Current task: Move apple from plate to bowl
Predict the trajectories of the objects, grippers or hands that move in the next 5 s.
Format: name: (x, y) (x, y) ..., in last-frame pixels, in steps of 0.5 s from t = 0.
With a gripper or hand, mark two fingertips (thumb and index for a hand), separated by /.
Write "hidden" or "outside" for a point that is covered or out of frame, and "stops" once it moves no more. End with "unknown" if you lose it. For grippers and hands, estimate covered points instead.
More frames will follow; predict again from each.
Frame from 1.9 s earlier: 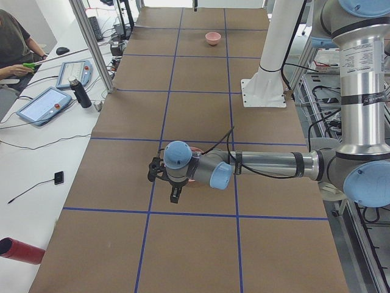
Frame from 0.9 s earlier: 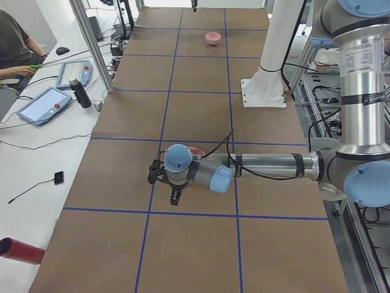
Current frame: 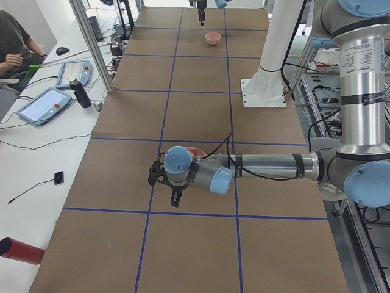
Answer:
small pink bowl: (213, 38) (213, 38) (212, 38) (212, 38) (208, 40) (197, 45) (190, 56) (187, 68) (184, 79) (185, 82) (184, 84)
hand on the left: (20, 56)/(22, 59) (26, 65)/(28, 68) (31, 71)/(32, 74) stops
robot's left gripper: (176, 201)/(182, 181) (176, 201)/(181, 180) (176, 200)/(181, 180) (176, 200)/(181, 180) (171, 195)/(179, 176) (166, 186)/(174, 167) (168, 162)/(175, 146) (179, 156)/(184, 141) (185, 159)/(190, 144) (189, 162)/(193, 147) (187, 164)/(192, 150)
robot's right gripper: (201, 26)/(199, 22) (206, 34)/(204, 30) (209, 37)/(207, 33) (209, 36)/(209, 35) (207, 36)/(207, 36) (196, 42)/(196, 42) (190, 55)/(190, 55) (189, 69)/(189, 69) (186, 77)/(186, 77) (186, 79)/(186, 79) (186, 80)/(186, 80)

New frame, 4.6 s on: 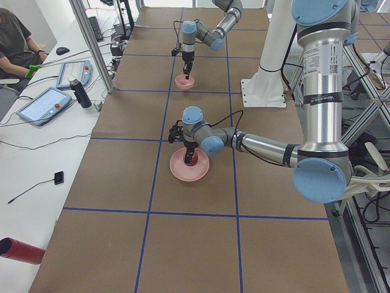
red and yellow apple: (191, 157) (191, 157) (191, 157) (191, 157) (191, 157) (191, 142) (189, 121) (185, 95) (183, 77) (182, 81) (183, 83)
robot's left gripper: (189, 162)/(193, 148) (187, 164)/(192, 150) (191, 163)/(194, 149) (190, 164)/(194, 151) (188, 165)/(191, 152) (189, 154)/(192, 142) (183, 117)/(185, 106) (184, 86)/(184, 77) (181, 84)/(181, 76) (181, 88)/(182, 80) (181, 89)/(182, 81)
robot's right gripper: (186, 79)/(186, 79) (186, 80)/(186, 80) (185, 79)/(187, 76) (188, 63)/(192, 59) (192, 52)/(195, 47) (196, 42)/(197, 37) (198, 32)/(197, 26) (200, 26)/(198, 20) stops

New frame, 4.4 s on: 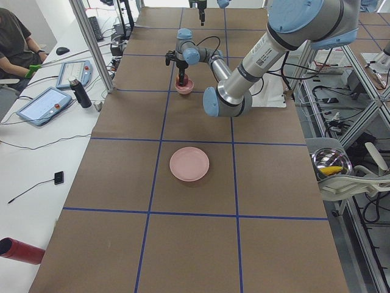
robot's left gripper: (181, 87)/(182, 79) (181, 89)/(182, 81) (181, 89)/(182, 80) (186, 95)/(188, 85) (177, 126)/(184, 116) (160, 176)/(169, 161) (168, 205)/(175, 186) (171, 210)/(175, 190) (166, 200)/(170, 181) (164, 196)/(169, 177) (164, 196)/(169, 177)
robot's right gripper: (201, 25)/(199, 19) (200, 25)/(199, 20) (200, 25)/(199, 20) (200, 25)/(198, 19) (198, 22)/(197, 17) (195, 17)/(194, 12) (192, 17)/(191, 12) (186, 18)/(185, 13) (182, 15)/(181, 10) stops

